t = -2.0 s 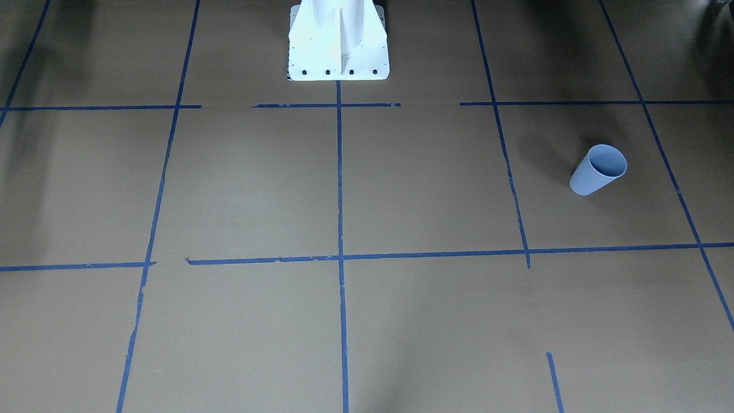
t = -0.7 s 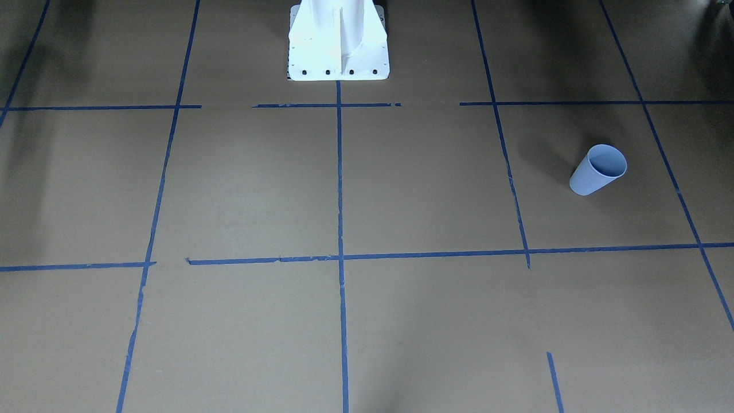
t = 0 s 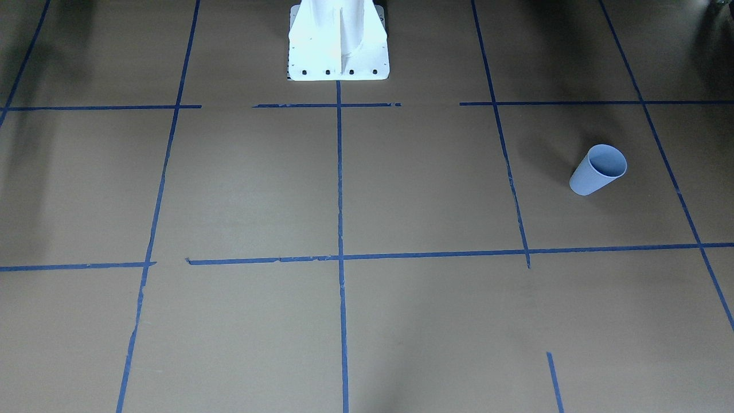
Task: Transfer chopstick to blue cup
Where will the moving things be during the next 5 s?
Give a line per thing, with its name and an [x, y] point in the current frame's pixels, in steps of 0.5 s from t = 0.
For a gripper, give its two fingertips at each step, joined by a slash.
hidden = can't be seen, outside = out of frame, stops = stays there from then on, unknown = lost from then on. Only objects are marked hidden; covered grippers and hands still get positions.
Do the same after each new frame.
blue cup: [598, 170] [598, 170] [598, 170] [598, 170] [596, 170] [580, 175] [563, 179] [498, 179] [425, 178] [352, 177] [336, 178]
robot's left gripper: outside outside/[727, 151] [717, 166]/[678, 165] [668, 170]/[630, 169] [640, 168]/[604, 165] [620, 169]/[603, 168] [589, 176]/[587, 176] [458, 173]/[456, 173] [373, 164]/[371, 164] [356, 171]/[354, 171] [355, 174]/[353, 174]

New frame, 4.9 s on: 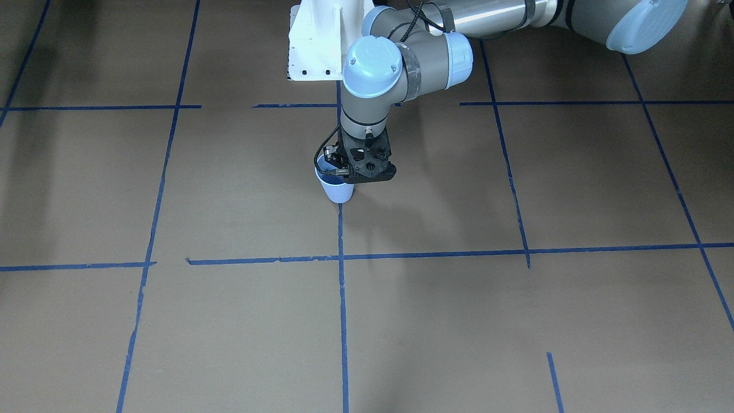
robot's left gripper: [355, 173]/[353, 173] [362, 173]/[351, 174] [410, 149]/[368, 150] [469, 141]/[426, 141] [497, 147]/[454, 148] [500, 144]/[457, 145] stops

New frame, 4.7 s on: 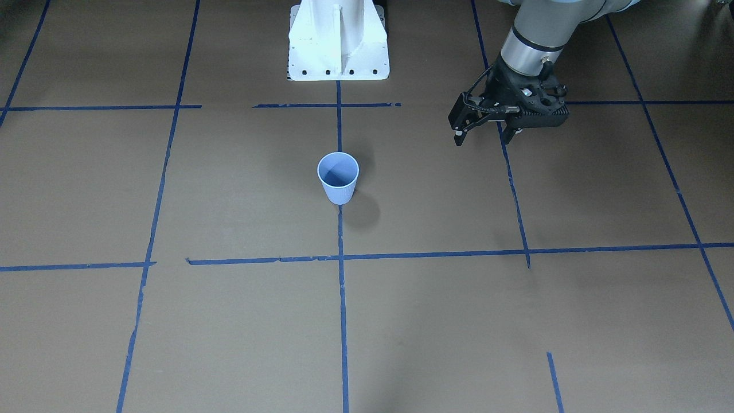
pink chopstick: hidden hidden hidden hidden hidden hidden hidden hidden [218, 170] [278, 159] [310, 158]
robot's right gripper: outside outside outside outside outside outside outside [83, 204]/[79, 205] [223, 155]/[220, 157] [280, 144]/[276, 145] [301, 148]/[297, 149]

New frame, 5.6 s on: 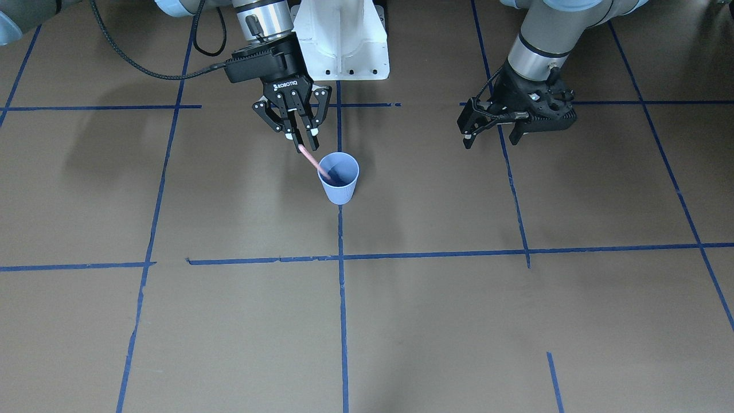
robot's left gripper: [509, 143]/[466, 146] [515, 143]/[473, 147] [554, 143]/[511, 145] [614, 140]/[567, 138] [710, 130]/[660, 122] outside/[723, 117] outside/[727, 119] outside/[727, 126] outside/[726, 131] outside/[727, 128] outside/[727, 126]
robot's right gripper: [313, 151]/[305, 153] [322, 145]/[278, 152] [255, 162]/[206, 168] [142, 182]/[87, 189] outside outside outside outside outside outside outside

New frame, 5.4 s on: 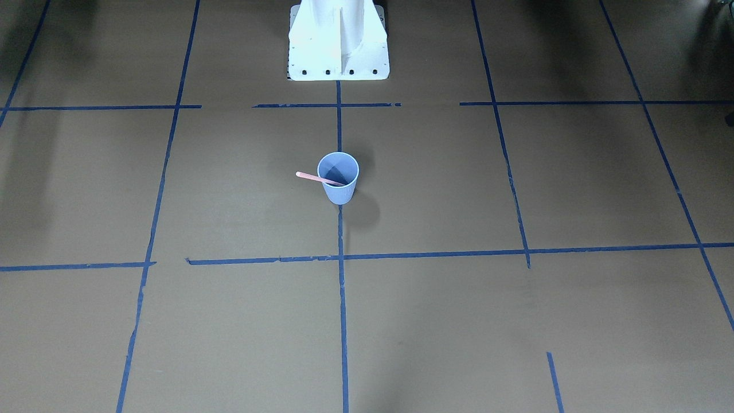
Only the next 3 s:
robot's left gripper: outside/[728, 124] outside/[733, 121] outside outside outside stops

